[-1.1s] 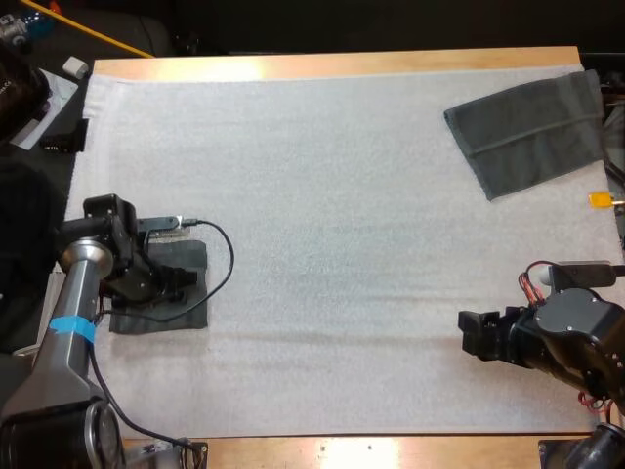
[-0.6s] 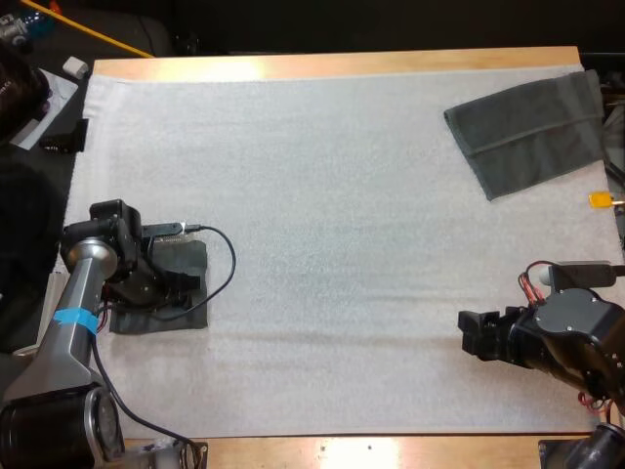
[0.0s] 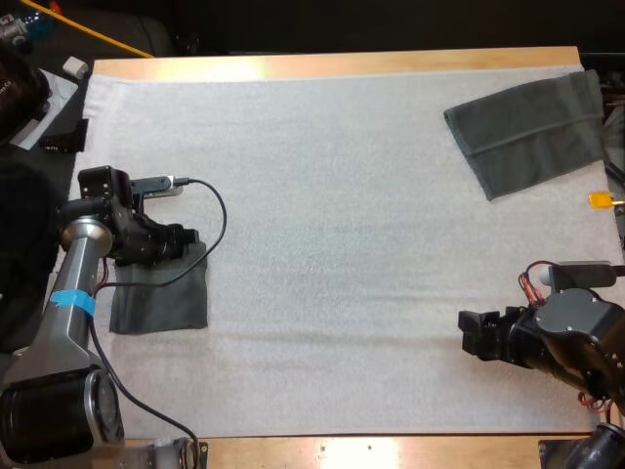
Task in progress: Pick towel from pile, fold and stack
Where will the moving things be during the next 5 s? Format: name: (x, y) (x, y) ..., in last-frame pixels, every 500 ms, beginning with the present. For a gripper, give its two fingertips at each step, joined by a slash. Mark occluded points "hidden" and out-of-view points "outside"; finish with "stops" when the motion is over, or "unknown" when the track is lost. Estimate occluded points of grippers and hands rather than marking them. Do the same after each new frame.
left gripper: (180, 245)/(184, 251) (182, 248)/(186, 254) (160, 195)/(166, 224) (167, 210)/(176, 234) (180, 223)/(189, 239) (195, 235)/(204, 242) (160, 250)/(196, 252) (116, 277)/(174, 288) (99, 358)/(160, 371) (95, 413)/(157, 427) (101, 405)/(163, 420)
right gripper: (459, 317)/(463, 312) (459, 317)/(463, 312) (457, 314)/(462, 309) (431, 285)/(435, 279) (478, 256)/(483, 250) (544, 227)/(550, 222) (590, 245)/(603, 248) (600, 268)/(623, 275) (614, 318)/(623, 323) (618, 364)/(623, 371) (620, 367)/(623, 374)

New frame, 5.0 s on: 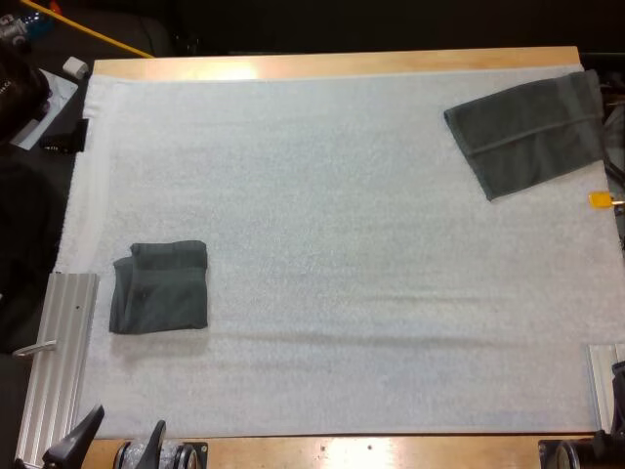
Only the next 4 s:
left gripper: (101, 405)/(163, 420) (114, 376)/(174, 391) (136, 343)/(190, 354) (145, 329)/(197, 340) stops
right gripper: (620, 367)/(623, 374) (613, 337)/(623, 343) (587, 323)/(623, 328) (573, 323)/(623, 328) (571, 324)/(623, 329) (571, 324)/(623, 329) (570, 323)/(622, 326) stops

